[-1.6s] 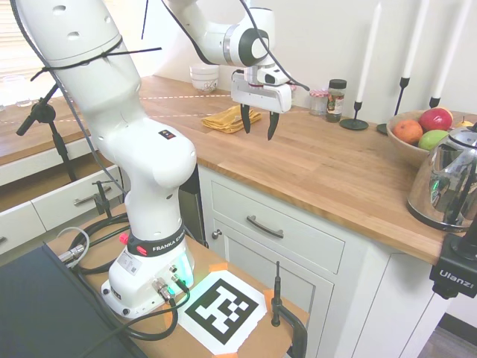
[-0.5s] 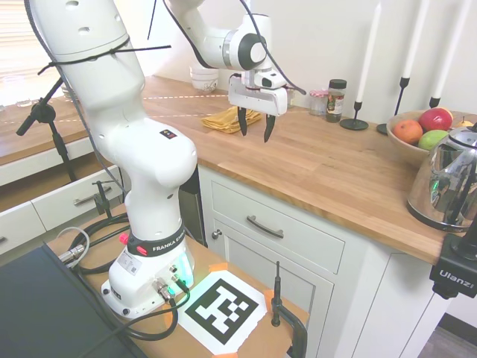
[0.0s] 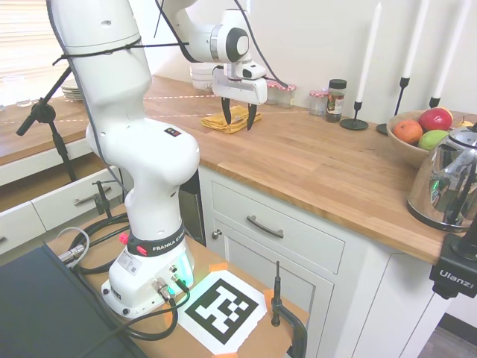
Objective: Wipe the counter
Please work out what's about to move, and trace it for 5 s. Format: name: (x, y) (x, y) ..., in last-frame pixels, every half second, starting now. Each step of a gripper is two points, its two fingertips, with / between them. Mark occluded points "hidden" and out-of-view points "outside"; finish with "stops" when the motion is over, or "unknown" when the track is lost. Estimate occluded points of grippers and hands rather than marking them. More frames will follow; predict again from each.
yellow cloth: (231, 119) (231, 119) (231, 119) (231, 119) (231, 119) (231, 119) (231, 119) (233, 119) (234, 119) (242, 120) (260, 124)
gripper: (249, 126)/(231, 121) (235, 122)/(218, 118) (234, 115)/(218, 112) (236, 117)/(220, 114) (236, 120)/(220, 118) (236, 120)/(220, 118) (233, 120)/(220, 118) (230, 120)/(222, 119) (228, 120)/(227, 119) (232, 120)/(231, 120) (252, 124)/(252, 124)

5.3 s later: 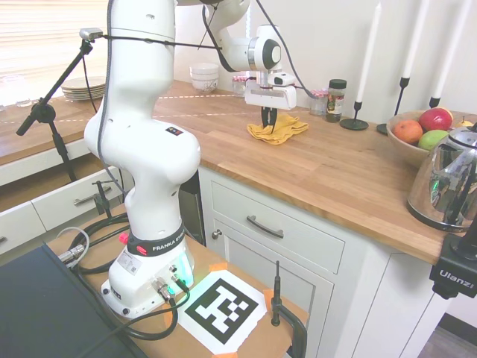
yellow cloth: (277, 129) (313, 139) (318, 141) (324, 142) (329, 143) (299, 135) (266, 128) (243, 123) (232, 119) stops
gripper: (269, 129)/(269, 129) (304, 139)/(303, 139) (323, 146)/(322, 146) (333, 149)/(332, 149) (323, 144)/(322, 144) (289, 135)/(288, 135) (255, 128)/(254, 128) (233, 123)/(232, 123) (224, 119)/(223, 119) (224, 119)/(222, 119) (228, 119)/(219, 118)

